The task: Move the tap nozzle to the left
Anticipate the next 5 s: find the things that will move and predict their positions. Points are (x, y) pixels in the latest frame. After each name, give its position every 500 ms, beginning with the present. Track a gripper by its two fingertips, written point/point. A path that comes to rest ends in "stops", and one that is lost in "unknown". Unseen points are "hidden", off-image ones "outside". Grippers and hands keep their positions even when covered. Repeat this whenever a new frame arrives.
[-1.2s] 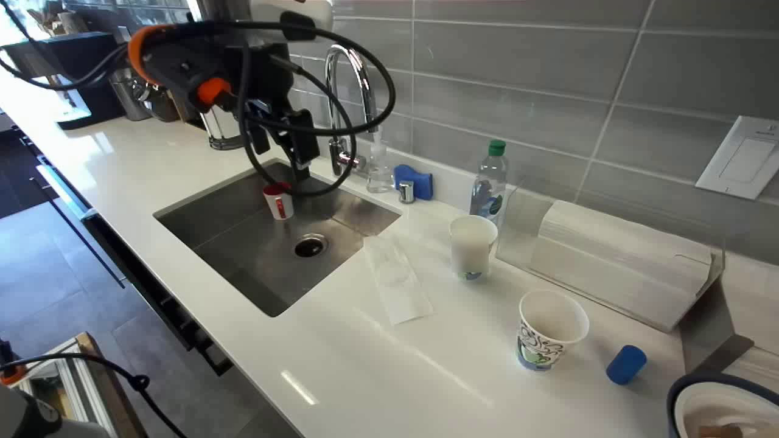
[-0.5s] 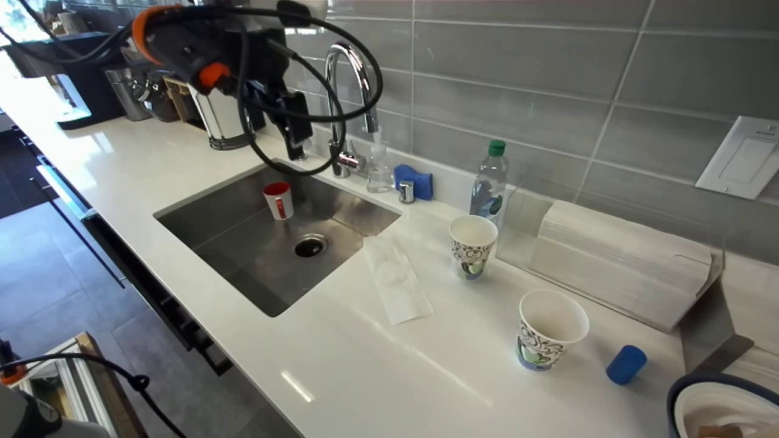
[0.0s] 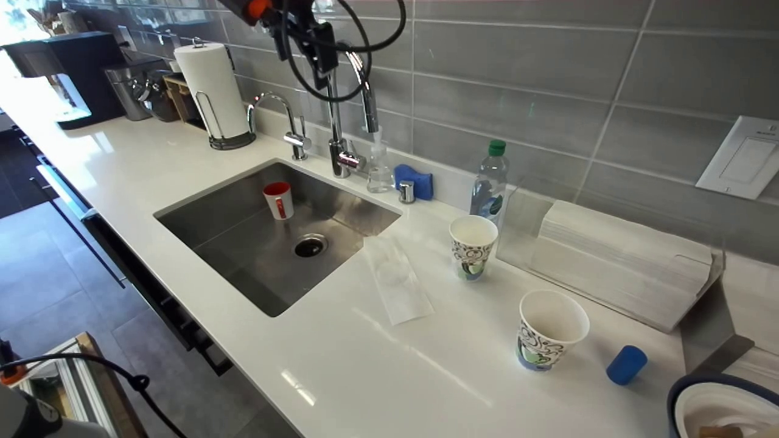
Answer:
chrome gooseneck tap spout: (351, 92) (351, 92) (351, 92) (348, 92) (334, 92) (320, 92) (307, 92) (300, 90) (294, 88) stops
gripper: (320, 87)/(287, 61) (370, 55)/(343, 30) (392, 58)/(384, 47) (386, 84)/(386, 83) (373, 102)/(373, 102) (339, 121)/(339, 121) (293, 118)/(293, 118) (265, 123)/(264, 123) (257, 119)/(257, 119) (277, 129)/(276, 128) (252, 132)/(247, 129)

